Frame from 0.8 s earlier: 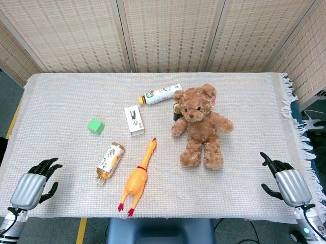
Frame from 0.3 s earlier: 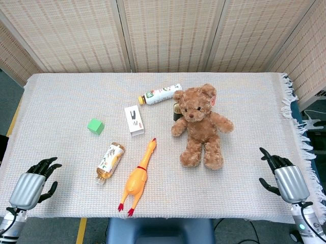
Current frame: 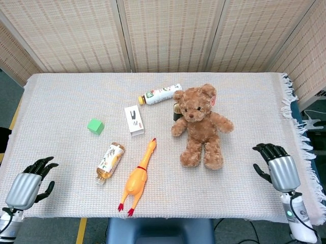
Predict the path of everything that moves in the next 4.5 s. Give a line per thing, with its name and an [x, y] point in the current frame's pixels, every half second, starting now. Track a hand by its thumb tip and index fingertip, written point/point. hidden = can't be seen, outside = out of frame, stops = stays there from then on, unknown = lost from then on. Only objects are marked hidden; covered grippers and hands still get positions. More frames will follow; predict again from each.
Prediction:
right robot hand: [254, 165]/[253, 148] [239, 139]/[237, 122] [230, 134]/[227, 119] [228, 133]/[226, 119] [230, 131]/[229, 120] [231, 130]/[230, 120] [230, 132]/[230, 122] [231, 129]/[231, 121] [232, 129]/[234, 123] [244, 154]/[248, 136]

